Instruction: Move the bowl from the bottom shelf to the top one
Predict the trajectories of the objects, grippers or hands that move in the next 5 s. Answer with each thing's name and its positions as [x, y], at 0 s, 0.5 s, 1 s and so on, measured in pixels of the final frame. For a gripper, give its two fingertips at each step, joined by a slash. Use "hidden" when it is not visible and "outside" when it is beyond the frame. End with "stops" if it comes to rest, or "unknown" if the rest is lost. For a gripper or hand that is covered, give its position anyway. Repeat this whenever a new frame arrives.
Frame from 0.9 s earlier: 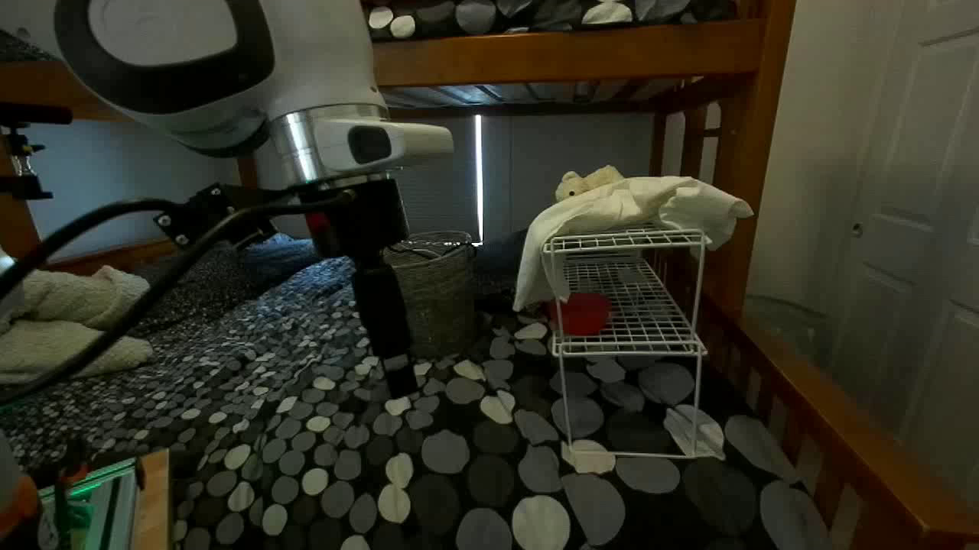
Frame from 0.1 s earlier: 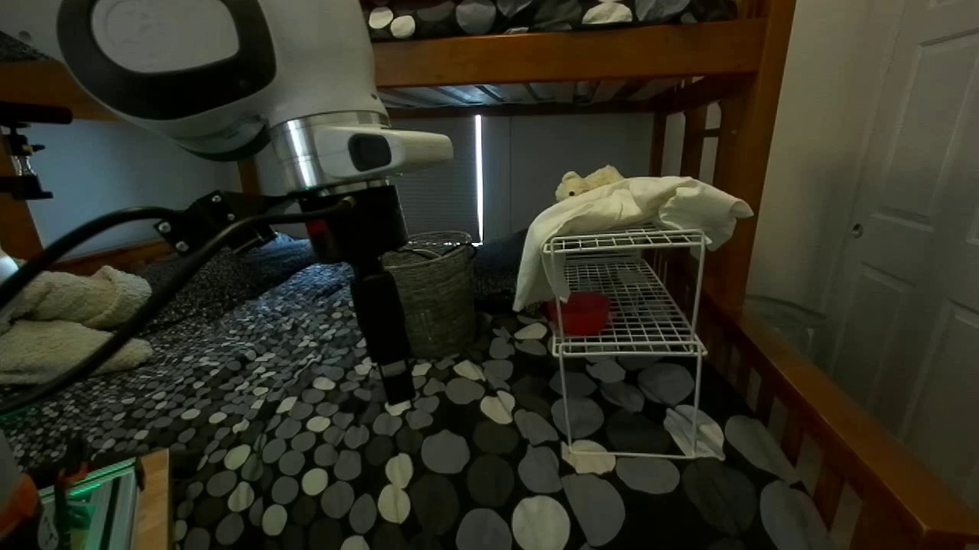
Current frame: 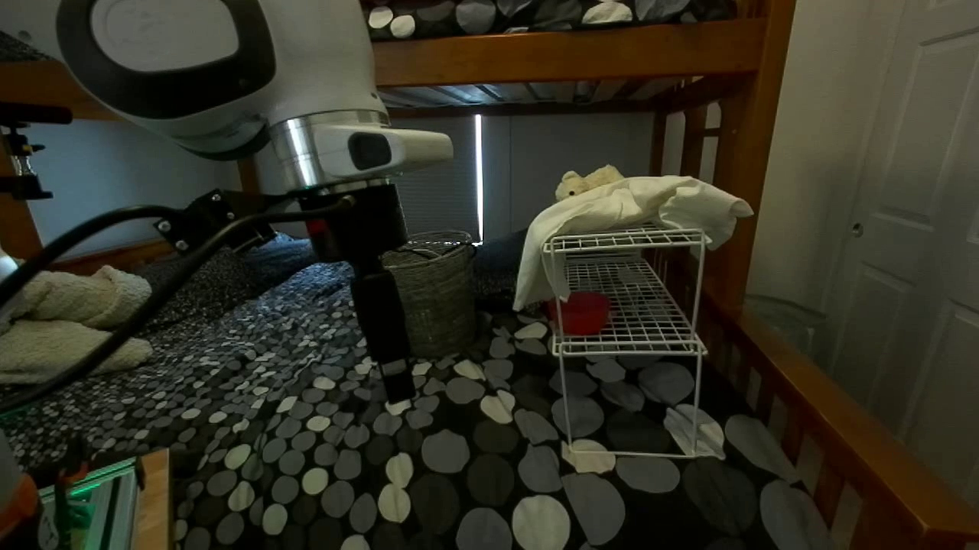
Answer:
gripper: [405, 396]/[394, 361] [442, 326]/[408, 320] [444, 319]/[408, 327] [460, 295]/[422, 314] [519, 253]/[484, 290] [516, 306]/[479, 333] [514, 290]/[482, 319] [539, 303]/[511, 331] [553, 296]/[527, 322] [569, 302]/[547, 323] [559, 316]/[553, 322]

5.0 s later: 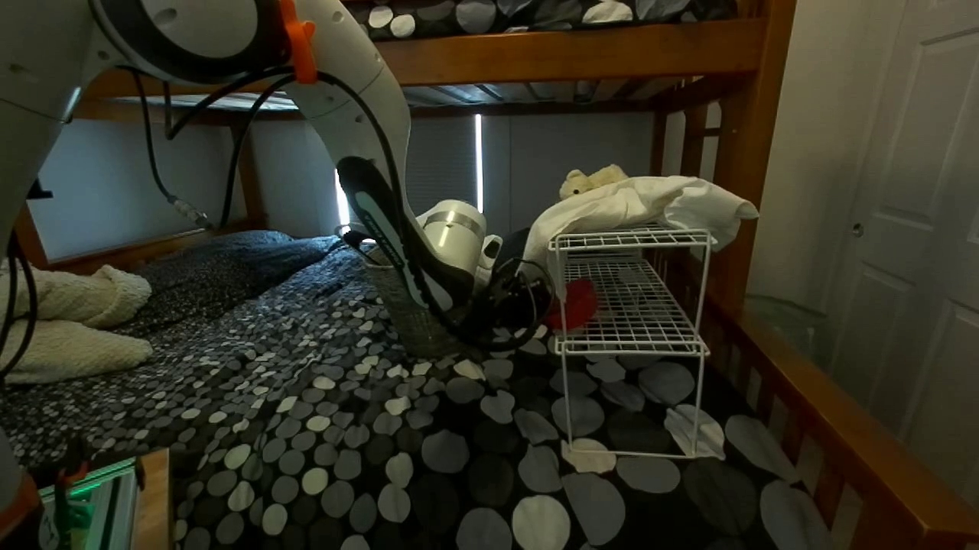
red bowl: [571, 304] [550, 295] [486, 299] [432, 246] [474, 158] [561, 124] [637, 175] [632, 179] [624, 181] [632, 194] [639, 202]
gripper: [559, 316]/[553, 322] [542, 301]/[541, 302] [464, 321]/[462, 322] [391, 257]/[389, 258] [453, 164]/[451, 165] [553, 128]/[551, 130] [604, 200]/[601, 201] [599, 192]/[596, 193] [596, 196]/[593, 197] [600, 207]/[597, 208] [632, 224]/[619, 230]

